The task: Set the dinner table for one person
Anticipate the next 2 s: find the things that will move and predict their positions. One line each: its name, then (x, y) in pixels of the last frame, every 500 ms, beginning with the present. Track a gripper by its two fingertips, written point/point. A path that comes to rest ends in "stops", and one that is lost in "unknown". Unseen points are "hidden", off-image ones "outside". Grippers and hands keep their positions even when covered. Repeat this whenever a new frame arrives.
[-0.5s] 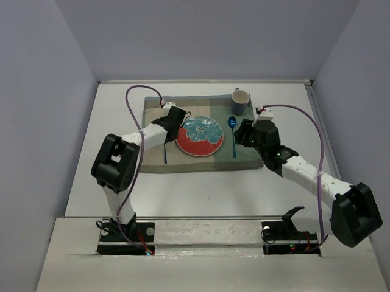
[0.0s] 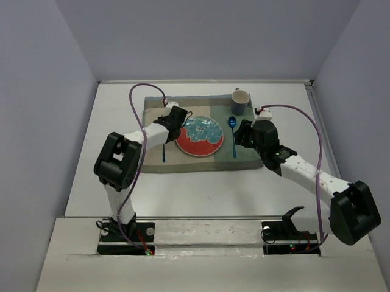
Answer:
robot's left gripper: (165, 134)/(165, 134) (165, 135)/(165, 135) (155, 126)/(174, 126) (113, 120)/(137, 113) (110, 124)/(134, 119)
robot's right gripper: (235, 133)/(245, 133) (235, 133)/(245, 133) (235, 133)/(245, 133) (239, 126)/(257, 127) (272, 118)/(289, 118)

